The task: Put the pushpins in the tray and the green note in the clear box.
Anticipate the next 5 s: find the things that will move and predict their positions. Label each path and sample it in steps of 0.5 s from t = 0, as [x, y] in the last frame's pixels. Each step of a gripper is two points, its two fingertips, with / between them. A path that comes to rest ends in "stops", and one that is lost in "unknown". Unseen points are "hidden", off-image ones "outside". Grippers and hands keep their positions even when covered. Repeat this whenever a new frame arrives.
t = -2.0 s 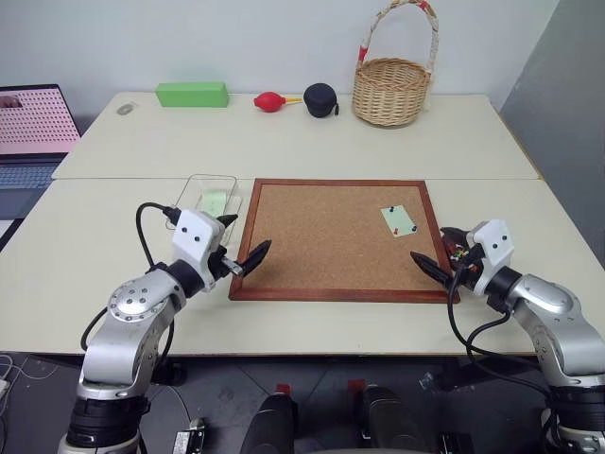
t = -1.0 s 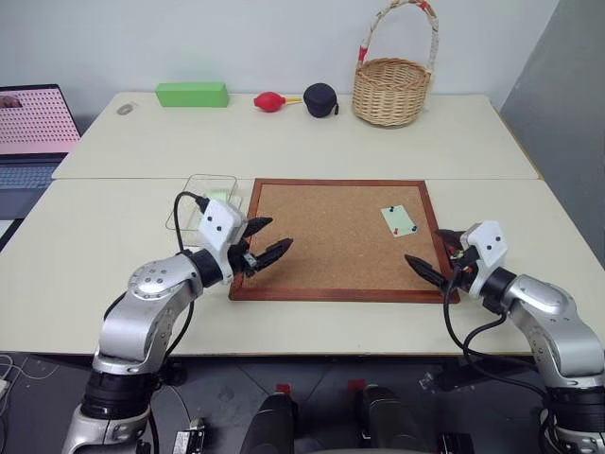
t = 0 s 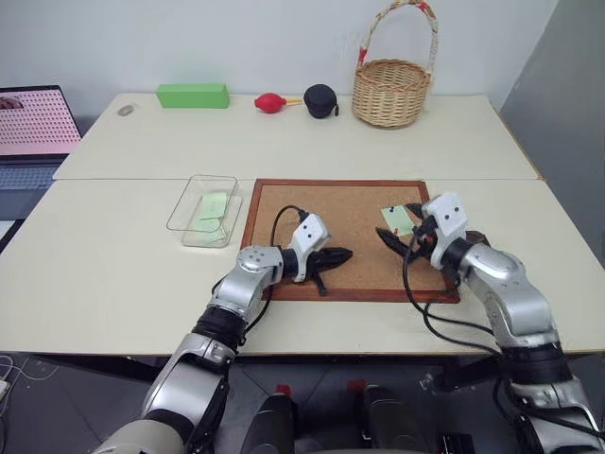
right gripper: [375, 227]/[405, 204] [380, 204]/[405, 190] [385, 207]/[398, 198] [388, 206]/[394, 202] [386, 199]/[390, 196] [423, 194]/[427, 192] [445, 214]/[453, 210] [443, 221]/[461, 214] [442, 228]/[469, 218] [422, 227]/[442, 218] [408, 231]/[422, 224]

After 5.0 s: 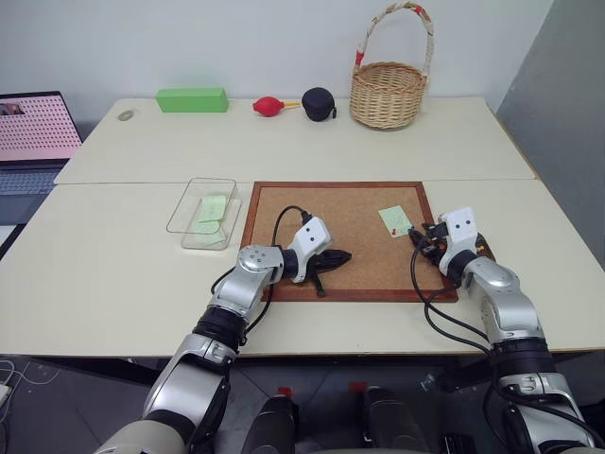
green paper note: [396, 221] [396, 221] [396, 221] [396, 221] [396, 222] [395, 222] [395, 222] [395, 222] [395, 221] [393, 203] [387, 210]
left gripper: [350, 253]/[351, 256] [350, 254]/[351, 257] [351, 254]/[352, 257] [352, 255]/[352, 257] [351, 255]/[352, 258] [351, 255]/[352, 258] [351, 255]/[352, 258] [350, 255]/[351, 258] [350, 255]/[351, 258] [343, 242]/[345, 247] [350, 217]/[358, 233]
right gripper: [408, 231]/[422, 224] [416, 222]/[423, 219] [425, 213]/[429, 210] [443, 218]/[448, 213] [446, 229]/[457, 220] [448, 240]/[465, 226] [386, 225]/[406, 215] [387, 230]/[398, 224] [387, 225]/[390, 222] [381, 202]/[384, 200] [373, 207]/[375, 204]

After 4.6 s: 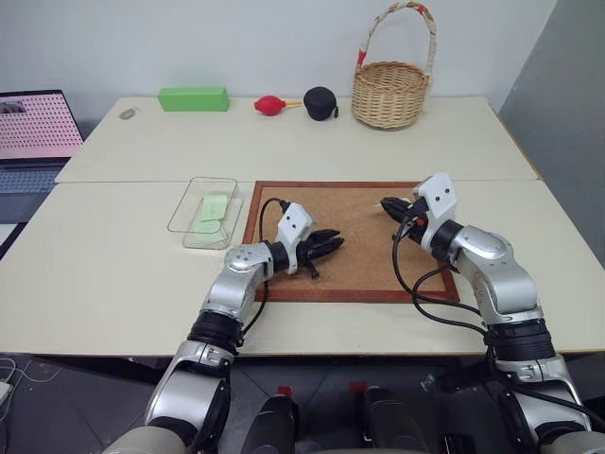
green paper note: [393, 203] [385, 211] [377, 218] [370, 220] [366, 224] [365, 229] [363, 232] [363, 232] [334, 211] [248, 174] [209, 189]
left gripper: [340, 232]/[344, 239] [353, 213]/[361, 232] [363, 201]/[375, 226] [362, 215]/[373, 227] [364, 226]/[369, 231] [365, 233]/[367, 235] [362, 237]/[364, 238] [361, 237]/[363, 239] [334, 214]/[337, 216] [251, 174]/[255, 177] [204, 184]/[208, 187]
right gripper: [380, 202]/[383, 200] [371, 208]/[373, 205] [363, 212]/[365, 209] [360, 210]/[363, 207] [367, 202]/[370, 200] [409, 212]/[412, 209] [461, 249]/[466, 245] [460, 253]/[473, 242] [433, 239]/[449, 223] [370, 218]/[383, 198] [340, 229]/[351, 206]

